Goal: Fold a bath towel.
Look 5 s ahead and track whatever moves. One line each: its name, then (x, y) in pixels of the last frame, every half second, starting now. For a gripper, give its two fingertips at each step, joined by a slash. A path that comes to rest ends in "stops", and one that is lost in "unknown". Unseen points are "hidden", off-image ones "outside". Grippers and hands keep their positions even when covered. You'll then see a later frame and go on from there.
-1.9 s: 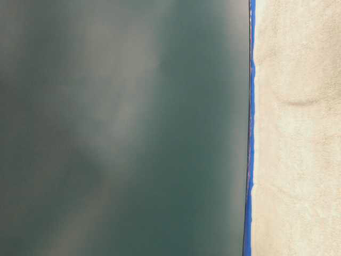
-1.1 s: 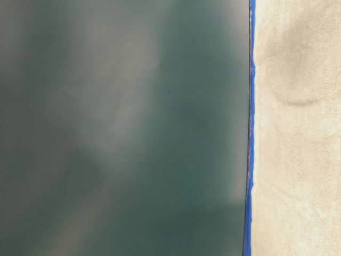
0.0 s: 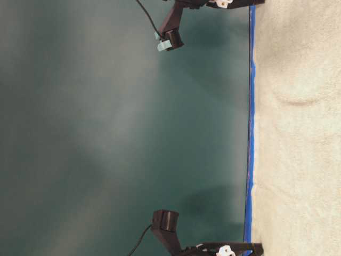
pale green bath towel: (298, 128) (298, 128) (292, 129) (282, 130) (308, 129) (325, 130) (335, 126) (337, 123) stops
left gripper: (263, 252)/(262, 246) (262, 251)/(261, 247) (243, 253)/(243, 251) outside outside outside outside outside outside outside outside
right gripper: (265, 0)/(264, 2) (264, 1)/(263, 3) (250, 1)/(250, 3) (227, 0)/(226, 0) outside outside outside outside outside outside outside

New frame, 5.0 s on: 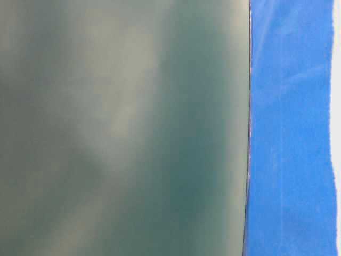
pale green bath towel: (337, 123) (337, 123) (335, 136) (297, 146) (244, 136) (205, 140) (182, 138) (174, 132) (261, 123) (288, 117) (300, 112)
right gripper: outside outside outside outside outside (92, 16)/(90, 18) outside outside (200, 33)/(199, 31) (215, 55)/(214, 52) (227, 36)/(221, 34)

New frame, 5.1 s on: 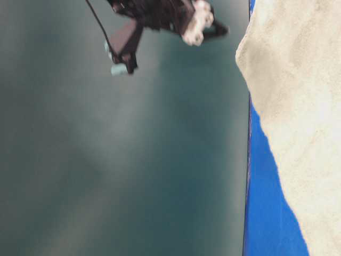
pale green bath towel: (303, 111) (303, 111) (303, 111) (303, 111) (303, 111) (301, 109) (303, 130) (309, 143) (311, 147) (308, 149) (308, 149)
right gripper: (229, 31)/(222, 28) outside outside outside outside (248, 0)/(246, 0) (298, 93)/(295, 94) (330, 127)/(330, 127) (316, 131)/(315, 129) (258, 124)/(255, 120) (254, 100)/(252, 98)

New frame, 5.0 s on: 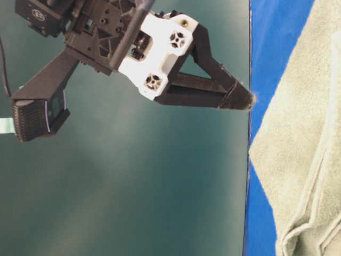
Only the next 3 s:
pale green bath towel: (308, 149) (308, 149) (308, 149) (296, 162) (293, 148) (302, 149) (300, 149)
left gripper: outside outside outside (237, 198)/(229, 177) (255, 106)/(246, 90) (278, 80)/(256, 67) (264, 59)/(225, 50)
right gripper: (254, 101)/(251, 99) (259, 64)/(257, 61) (258, 36)/(255, 34) outside outside outside outside

